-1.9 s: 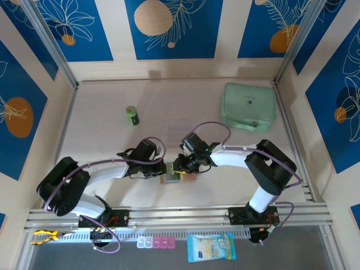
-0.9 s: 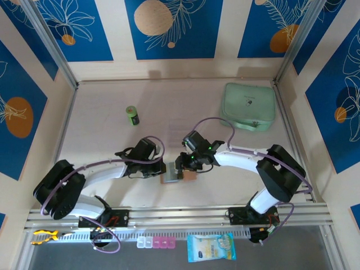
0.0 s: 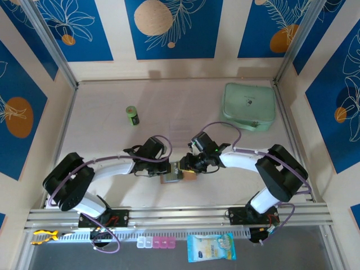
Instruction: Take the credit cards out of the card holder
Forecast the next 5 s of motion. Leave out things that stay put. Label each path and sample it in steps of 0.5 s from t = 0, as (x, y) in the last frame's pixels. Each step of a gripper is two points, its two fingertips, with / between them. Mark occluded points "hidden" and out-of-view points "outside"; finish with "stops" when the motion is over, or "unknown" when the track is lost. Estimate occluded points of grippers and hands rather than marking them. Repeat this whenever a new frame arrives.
black VIP card: (177, 171) (177, 171) (177, 171) (179, 169) (181, 166) (184, 154) (184, 137) (182, 132) (183, 137) (184, 141) (183, 143)
robot's left gripper: (170, 171)/(170, 171) (169, 171)/(169, 171) (169, 171)/(169, 171) (169, 171)/(169, 171) (168, 171)/(168, 171) (167, 169)/(168, 168) (161, 168)/(162, 168) (155, 168)/(156, 168) (151, 167)/(152, 167) stops
robot's right gripper: (181, 168)/(186, 169) (180, 166)/(185, 167) (180, 168)/(182, 169) (181, 168)/(181, 169) (186, 166)/(186, 166) (189, 154)/(189, 154) (187, 135)/(187, 135) (185, 130)/(185, 130) (184, 133)/(184, 133) (186, 139)/(186, 139) (182, 143)/(182, 143)

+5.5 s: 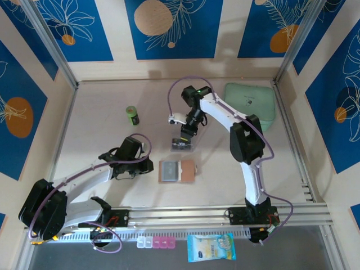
robot's left gripper: (151, 168)/(152, 168) (155, 167)/(156, 166) (160, 169)/(161, 169) (163, 172)/(163, 172) (163, 173)/(163, 173) (163, 173)/(163, 173) (161, 173)/(162, 173) (162, 171)/(162, 171) (165, 171)/(168, 170) (168, 170)/(171, 169) (170, 169)/(174, 167)
robot's right gripper: (183, 139)/(184, 137) (178, 146)/(179, 144) (173, 164)/(174, 164) (170, 167)/(175, 167) (169, 168)/(174, 169) (172, 171)/(176, 171) (173, 171)/(177, 171) (174, 172)/(179, 172) (175, 173)/(179, 173) (176, 173)/(180, 173) (179, 169)/(183, 170)

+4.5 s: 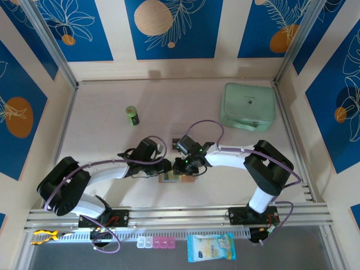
robot's left gripper: (168, 170)/(171, 169) (171, 169)/(175, 167) (179, 166)/(186, 164) (184, 168)/(191, 167) (184, 168)/(192, 166) (177, 162)/(184, 160) (164, 168)/(167, 167) (162, 172)/(164, 171) stops
robot's right gripper: (176, 173)/(180, 173) (179, 169)/(183, 169) (190, 166)/(194, 166) (197, 163)/(201, 164) (197, 164)/(200, 165) (191, 167)/(195, 167) (179, 168)/(183, 168) (175, 170)/(178, 171) (174, 171)/(177, 171) stops

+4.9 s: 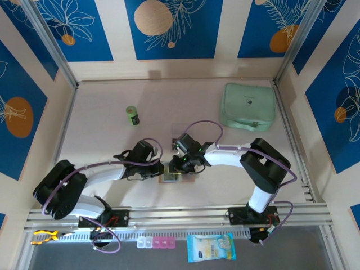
black credit card: (172, 172) (174, 172) (174, 172) (174, 172) (174, 172) (174, 172) (175, 171) (175, 171) (177, 170) (179, 169) (182, 163)
robot's right gripper: (171, 171)/(174, 171) (173, 171)/(177, 171) (174, 171)/(178, 171) (176, 168)/(180, 168) (178, 169)/(183, 170) (178, 170)/(182, 170) (179, 171)/(183, 171) (177, 171)/(181, 172) (178, 170)/(179, 171) (182, 169)/(183, 169) (187, 165)/(187, 165)

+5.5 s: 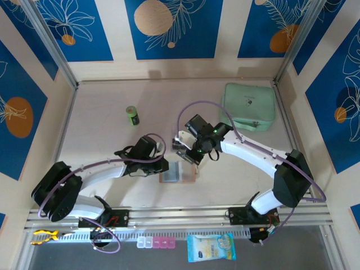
black credit card: (185, 157) (185, 140) (183, 137) (182, 139) (182, 141) stops
robot's left gripper: (167, 169)/(168, 168) (165, 170)/(166, 170) (163, 169)/(165, 169) (161, 170)/(163, 170) stops
robot's right gripper: (190, 156)/(190, 156) (191, 138)/(191, 138) (187, 136)/(187, 135) (186, 139)/(187, 139) (186, 139)/(187, 137) (184, 135)/(185, 134) (182, 142)/(183, 142) (178, 159)/(180, 159) (175, 166)/(177, 166) stops

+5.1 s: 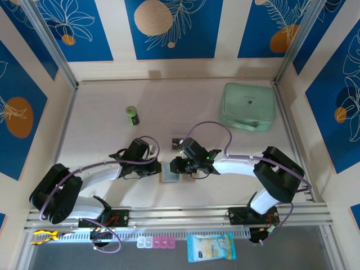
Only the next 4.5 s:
robot's left gripper: (160, 170)/(161, 170) (160, 172)/(161, 172) (159, 175)/(159, 175) (158, 171)/(160, 170) (164, 171)/(169, 169) (167, 171)/(171, 169) (170, 166)/(175, 165) (177, 166)/(184, 163) (184, 166)/(192, 164) (186, 167)/(193, 165)
robot's right gripper: (172, 168)/(176, 168) (171, 170)/(175, 170) (173, 171)/(177, 172) (174, 172)/(178, 172) (175, 172)/(179, 173) (175, 172)/(179, 172) (178, 169)/(182, 169) (190, 159)/(194, 160) (204, 156)/(209, 158) (203, 157)/(208, 159)

